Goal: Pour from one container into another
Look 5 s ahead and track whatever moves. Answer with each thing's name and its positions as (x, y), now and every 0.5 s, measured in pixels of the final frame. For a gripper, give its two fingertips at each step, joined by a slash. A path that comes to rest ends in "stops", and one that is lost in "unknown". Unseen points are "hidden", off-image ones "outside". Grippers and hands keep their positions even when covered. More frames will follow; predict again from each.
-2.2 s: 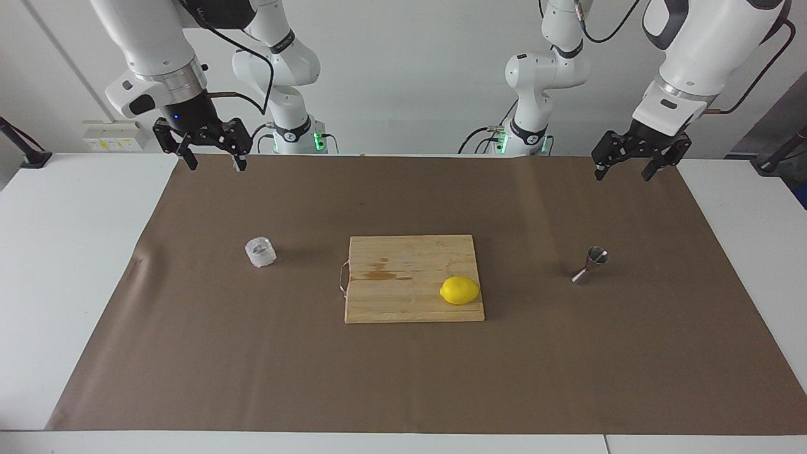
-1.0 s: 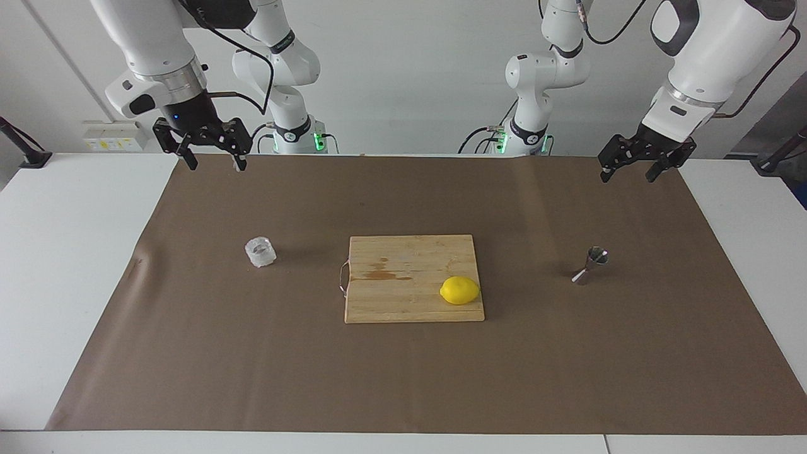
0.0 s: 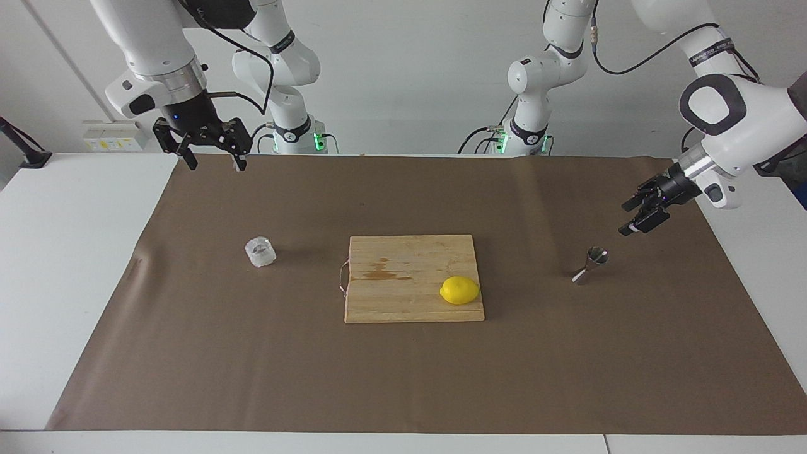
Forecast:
metal jigger: (590, 264) (590, 264) (590, 264) (590, 264) (590, 264) (590, 264) (590, 264) (590, 264) (590, 264) (584, 265) (569, 268)
robot's left gripper: (625, 231)/(629, 209) (623, 247)/(601, 219) (626, 251)/(595, 228) (620, 258)/(586, 236) (621, 263)/(586, 244) (618, 265)/(582, 246) (615, 267)/(579, 249) (617, 268)/(584, 252) (608, 268)/(589, 258) (608, 268)/(588, 259) (589, 270)/(569, 258)

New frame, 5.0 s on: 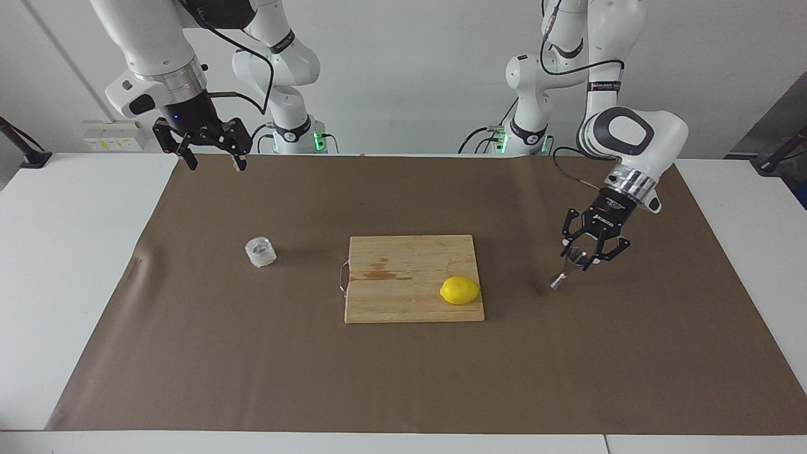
metal jigger: (569, 269) (511, 253) (457, 240) (418, 239) (391, 245) (381, 250) stops
robot's left gripper: (585, 270)/(566, 258) (525, 257)/(507, 242) (468, 238)/(452, 223) (420, 235)/(406, 221) (395, 246)/(382, 232) (382, 250)/(370, 237) (380, 252)/(369, 240) (387, 255)/(367, 233) (387, 245)/(364, 222) (405, 247)/(383, 218) (438, 246)/(429, 215)

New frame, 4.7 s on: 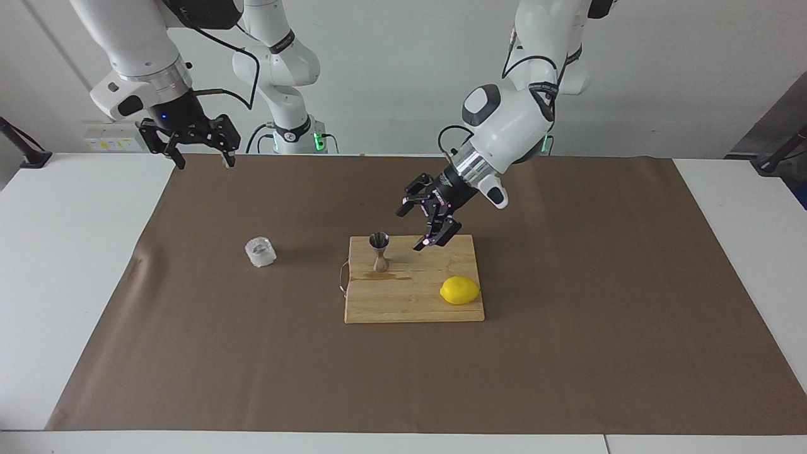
small clear cup: (260, 252) (260, 252) (260, 252) (260, 252) (260, 252) (260, 252) (261, 251) (266, 250) (282, 250) (308, 248) (336, 245)
robot's left gripper: (416, 248)/(399, 217) (454, 242)/(453, 215) (476, 237)/(501, 220) (521, 230)/(559, 226) (579, 232)/(620, 232) (603, 209)/(645, 211) (604, 181)/(648, 184) (607, 172)/(652, 175) (607, 172)/(652, 175) (607, 172)/(652, 175) (603, 167)/(648, 170)
robot's right gripper: (186, 165)/(232, 165) (187, 187)/(232, 175) (206, 218)/(237, 192) (230, 256)/(241, 225) (250, 260)/(254, 231) (256, 267)/(259, 239) (261, 268)/(264, 241) (263, 265)/(265, 250) (278, 266)/(282, 250) (315, 261)/(321, 245) (333, 259)/(340, 243)

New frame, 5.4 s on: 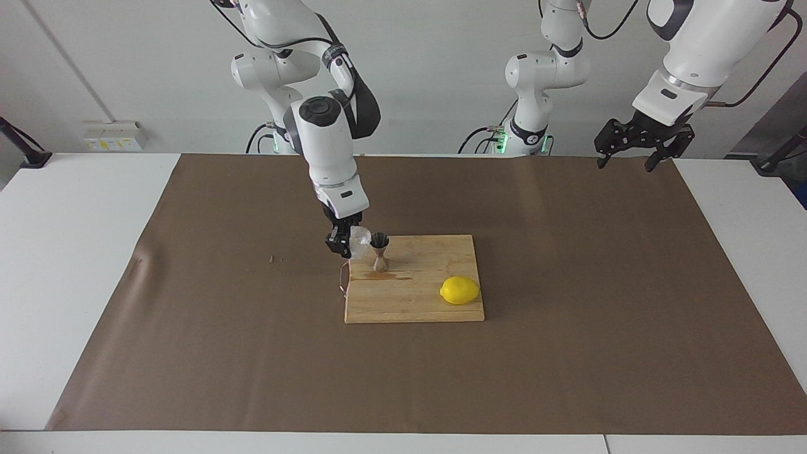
robot's right gripper: (345, 257)/(353, 242) (351, 255)/(356, 241) (351, 255)/(354, 242) (350, 255)/(351, 242) (361, 251)/(356, 239) (358, 253)/(352, 241) (357, 253)/(350, 242) (357, 253)/(349, 242) (360, 251)/(350, 240) stops

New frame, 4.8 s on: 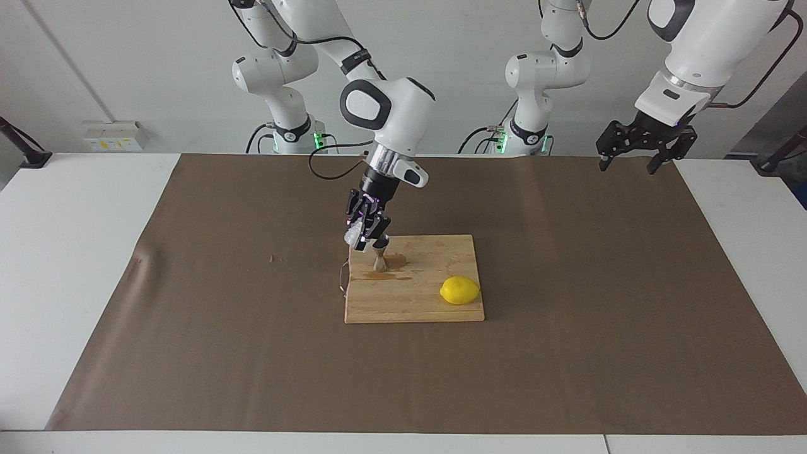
small clear cup: (359, 232) (353, 233) (346, 235) (322, 240) (284, 249) (269, 250) stops
robot's right gripper: (360, 246)/(352, 235) (351, 247)/(347, 234) (335, 250)/(338, 236) (298, 257)/(311, 242) (272, 262)/(283, 245) (265, 264)/(269, 247) (272, 266)/(274, 251) (272, 266)/(273, 251) (269, 272)/(270, 243) (254, 242)/(269, 213) (237, 221)/(277, 201)

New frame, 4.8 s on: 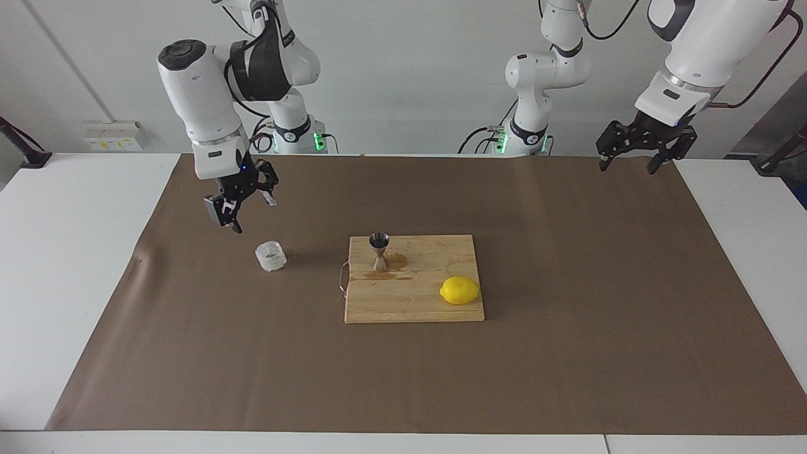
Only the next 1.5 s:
robot's right gripper: (239, 230)/(271, 205) (239, 204)/(284, 195) (226, 184)/(271, 180) (217, 180)/(261, 177)

